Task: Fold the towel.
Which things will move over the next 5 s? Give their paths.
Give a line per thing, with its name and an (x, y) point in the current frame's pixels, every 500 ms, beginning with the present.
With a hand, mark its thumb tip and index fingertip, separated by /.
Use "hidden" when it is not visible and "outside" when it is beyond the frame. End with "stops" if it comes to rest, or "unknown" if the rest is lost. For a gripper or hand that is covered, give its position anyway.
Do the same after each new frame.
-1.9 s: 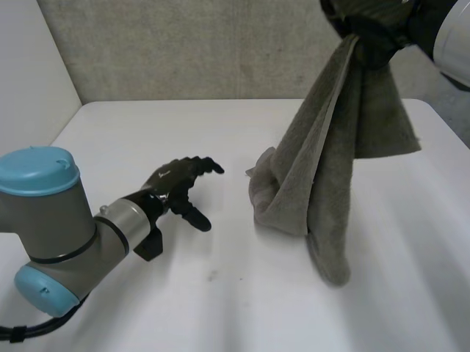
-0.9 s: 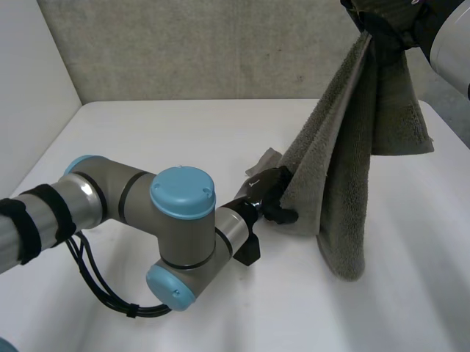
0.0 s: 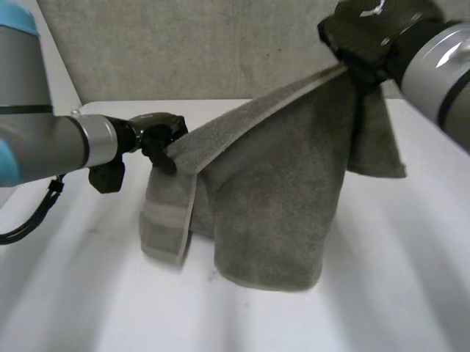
gray towel: (268, 187) (262, 204) (258, 210) (258, 213) (261, 213) (264, 206) (268, 169) (244, 121) (224, 128) (231, 169) (229, 169)
left robot hand: (173, 171)/(184, 143) (187, 173)/(203, 120) (184, 241)/(192, 202) (188, 252)/(193, 224) (191, 243)/(197, 224) (167, 197)/(171, 187) (92, 101)/(102, 92) (106, 80)/(116, 71) (130, 120)/(137, 114) (115, 190)/(124, 180) (107, 168)/(115, 161)
right robot hand: (361, 87)/(344, 66) (334, 127)/(318, 109) (328, 147)/(312, 128) (328, 158)/(312, 139) (329, 164)/(313, 144) (333, 146)/(316, 127) (411, 91)/(389, 71) (361, 84)/(341, 67) (317, 142)/(300, 131) (328, 207)/(313, 189) (336, 212)/(324, 194)

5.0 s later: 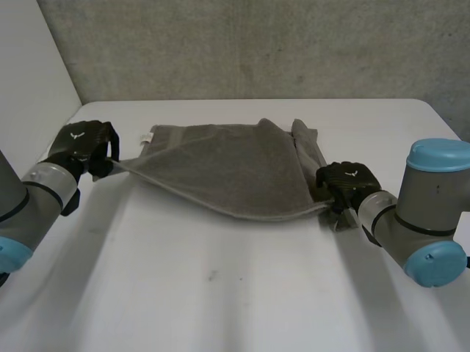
gray towel: (229, 169) (225, 169) (223, 168) (229, 156) (243, 167) (259, 198) (266, 203) (266, 200) (265, 203) (275, 206) (294, 209)
left robot hand: (107, 168)/(115, 161) (92, 155)/(99, 148) (84, 150)/(90, 143) (80, 152)/(86, 143) (91, 161)/(99, 150) (114, 173)/(124, 161) (130, 169)/(140, 157) (134, 173)/(146, 145) (134, 189)/(150, 134) (133, 194)/(149, 127) (131, 192)/(145, 123)
right robot hand: (336, 212)/(324, 194) (327, 225)/(325, 202) (334, 214)/(329, 197) (383, 167)/(374, 151) (406, 155)/(394, 138) (396, 177)/(380, 160) (386, 175)/(370, 159) (385, 189)/(369, 166) (392, 223)/(374, 191) (397, 206)/(381, 176) (401, 155)/(389, 136)

